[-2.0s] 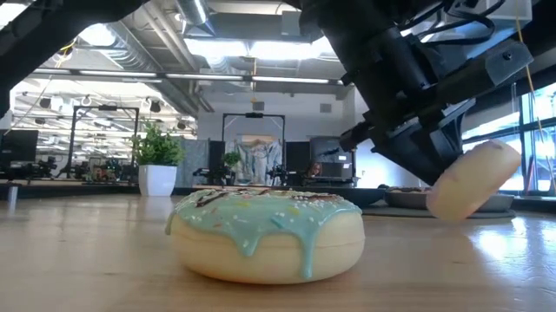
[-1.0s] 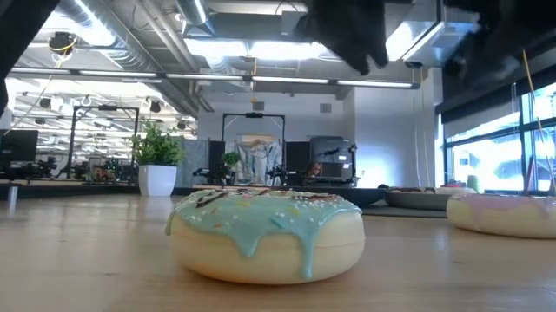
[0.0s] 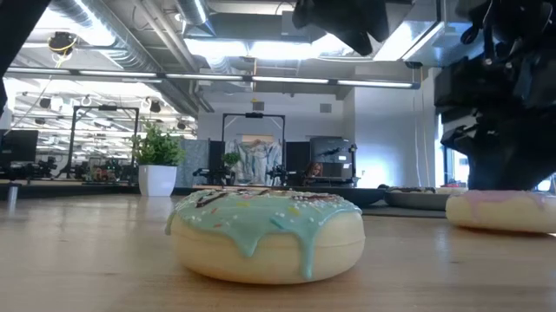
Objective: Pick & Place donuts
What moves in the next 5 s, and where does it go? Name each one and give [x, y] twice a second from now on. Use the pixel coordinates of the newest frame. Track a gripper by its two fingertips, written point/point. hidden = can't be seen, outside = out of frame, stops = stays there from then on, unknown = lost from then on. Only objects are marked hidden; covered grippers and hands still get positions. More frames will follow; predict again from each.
pink frosted donut: [507, 211] [487, 170] [467, 128] [463, 158] [465, 184] [467, 191] stops
robot's left gripper: [368, 54]/[382, 42] [326, 17]/[335, 3] [250, 15]/outside [229, 30]/[234, 20] [229, 30]/[234, 21] [229, 30]/[234, 21] [229, 30]/[234, 21] [234, 22]/[239, 8] [185, 22]/outside outside outside
robot's right gripper: [496, 211]/[476, 210] [479, 190]/[477, 191] [452, 114]/[453, 114] [465, 164]/[466, 164] [468, 185]/[469, 185] [471, 190]/[473, 190] [466, 187]/[476, 187] [410, 120]/[415, 126] [417, 99]/[416, 107] stops

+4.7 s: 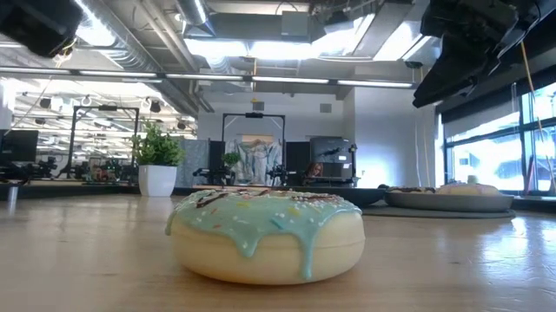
small chocolate frosted donut: hidden hidden hidden [241, 122] [308, 119] [323, 147] [334, 176] [335, 187] [336, 188] hidden hidden
robot's left gripper: outside outside outside [174, 133]/[174, 133] [303, 120]/[303, 120] [327, 151]/[327, 151] [328, 172]/[328, 172] [328, 183]/[328, 183] [331, 182]/[331, 182] [327, 184]/[330, 184] [331, 176]/[337, 174]
robot's right gripper: [416, 98]/[415, 105] [416, 98]/[414, 105] [414, 98]/[413, 104] [414, 98]/[412, 104] [411, 100]/[413, 107] [409, 102]/[413, 108] [413, 106]/[417, 112] [413, 106]/[418, 112] [415, 108]/[419, 113] [418, 111]/[422, 116] [418, 111]/[422, 116]

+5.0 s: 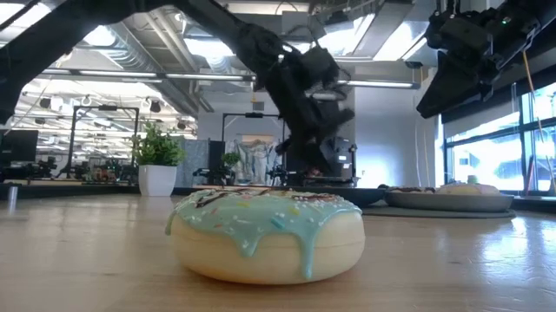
blue frosted donut with sprinkles: [266, 236] [266, 236] [266, 236] [266, 236] [266, 236] [266, 236] [268, 208] [364, 152] [422, 113] [421, 105] [415, 112]
robot's left gripper: [331, 176]/[337, 174] [361, 107]/[364, 98] [333, 70]/[337, 51] [296, 75]/[302, 53] [254, 129]/[265, 111] [254, 173]/[270, 164] [252, 210]/[263, 208] [307, 178]/[308, 178] [399, 105]/[399, 105] [393, 108]/[394, 107] [386, 111]/[386, 111]
robot's right gripper: [418, 111]/[422, 116] [424, 112]/[426, 118] [406, 64]/[400, 75] [400, 86]/[394, 95] [393, 91]/[386, 101] [394, 93]/[387, 102] [396, 96]/[389, 106] [457, 74]/[433, 86] [486, 37]/[452, 55] [474, 52]/[443, 61] [448, 89]/[420, 90]

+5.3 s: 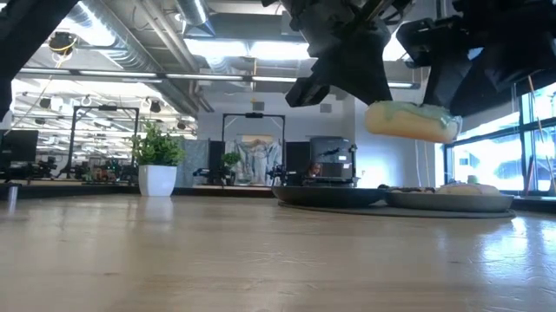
blue frosted donut with sprinkles: [413, 122] [413, 124] [424, 123] [430, 127] [432, 142] [437, 160] [441, 178] stops
robot's left gripper: [387, 110]/[387, 110] [387, 110]/[388, 110] [380, 117]/[388, 111] [325, 94]/[338, 86] [321, 93]/[333, 84] [321, 93]/[332, 84] [321, 92]/[332, 84] [321, 93]/[332, 85] [307, 94]/[316, 87] outside outside
robot's right gripper: [455, 115]/[430, 114] [443, 118]/[442, 118] [446, 118]/[443, 118] [436, 104]/[435, 105] [436, 145]/[435, 145] [432, 159]/[432, 159] [438, 170]/[438, 170] [439, 175]/[439, 174] [428, 156]/[430, 153] [409, 28]/[403, 41] outside

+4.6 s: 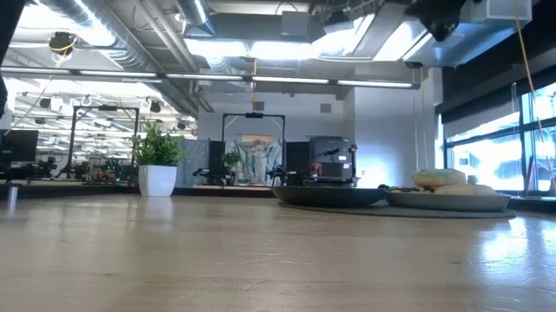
robot's left gripper: outside outside [190, 18]/[187, 3] [154, 32]/[145, 17] [145, 53]/[137, 41] [149, 66]/[143, 55] [149, 72]/[142, 62] stops
robot's right gripper: [414, 1]/[406, 17] outside outside outside/[470, 16] [487, 11]/[468, 30] [484, 13]/[467, 29] [479, 34]/[462, 50] [479, 47]/[462, 62] stops

